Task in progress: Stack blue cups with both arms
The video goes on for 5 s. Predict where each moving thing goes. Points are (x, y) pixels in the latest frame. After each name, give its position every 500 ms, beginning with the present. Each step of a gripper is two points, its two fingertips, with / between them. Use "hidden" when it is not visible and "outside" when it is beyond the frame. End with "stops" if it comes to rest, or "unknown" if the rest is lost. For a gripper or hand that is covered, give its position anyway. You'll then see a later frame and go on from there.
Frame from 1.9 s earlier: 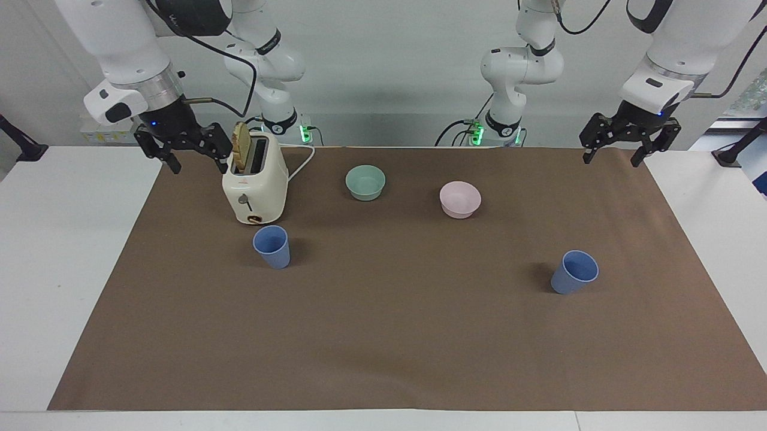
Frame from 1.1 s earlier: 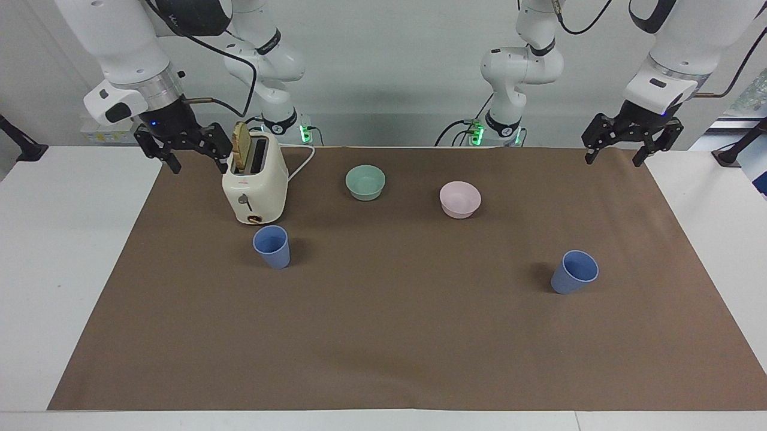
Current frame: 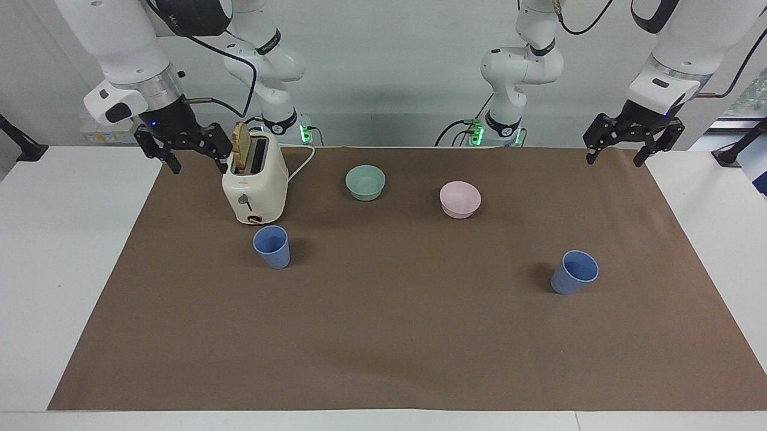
blue cup: (575, 272) (575, 272) (575, 272) (575, 272) (575, 272) (574, 272) (544, 261) (455, 251) (426, 247) stops
robot's left gripper: (592, 161)/(637, 163) (592, 165)/(637, 167) (583, 199)/(625, 202) (585, 241)/(624, 243) (580, 266)/(615, 266) (584, 273)/(595, 273) (560, 263)/(562, 263) (470, 255)/(472, 255) (430, 247)/(442, 250) (443, 237)/(478, 244) (527, 204)/(567, 210)

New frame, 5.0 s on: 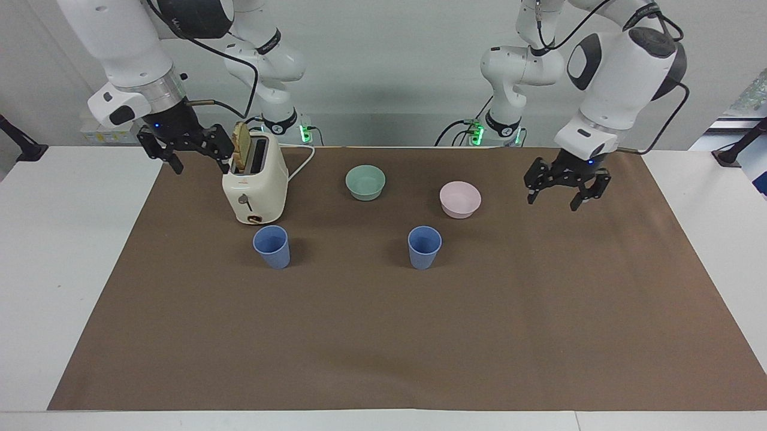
blue cup: (272, 245) (272, 245) (272, 245) (272, 245) (274, 246) (274, 247) (272, 239) (319, 218) (391, 212) (431, 211) (429, 227)
robot's left gripper: (531, 203)/(571, 209) (586, 177)/(630, 181) (596, 174)/(640, 178) stops
robot's right gripper: (182, 171)/(225, 171) (192, 206)/(231, 207) (226, 248)/(261, 248) (237, 247)/(269, 246) (256, 248)/(268, 248) (260, 248)/(262, 248) (257, 241)/(259, 241) (299, 217)/(300, 217) (373, 210)/(375, 210) (411, 208)/(413, 208) (411, 225)/(412, 225)

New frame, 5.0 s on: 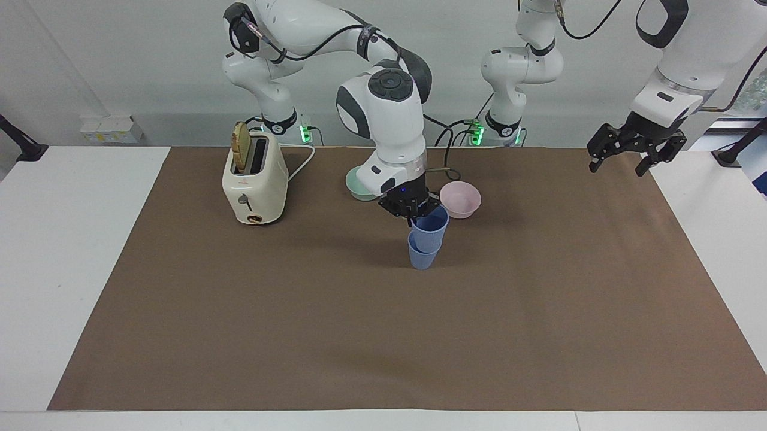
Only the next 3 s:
robot's right gripper: (411, 225)/(412, 225) (410, 226)/(412, 226) (407, 227)/(414, 228) (376, 225)/(411, 227) (241, 195)/(284, 196) (180, 169)/(225, 167) (178, 164)/(222, 163)

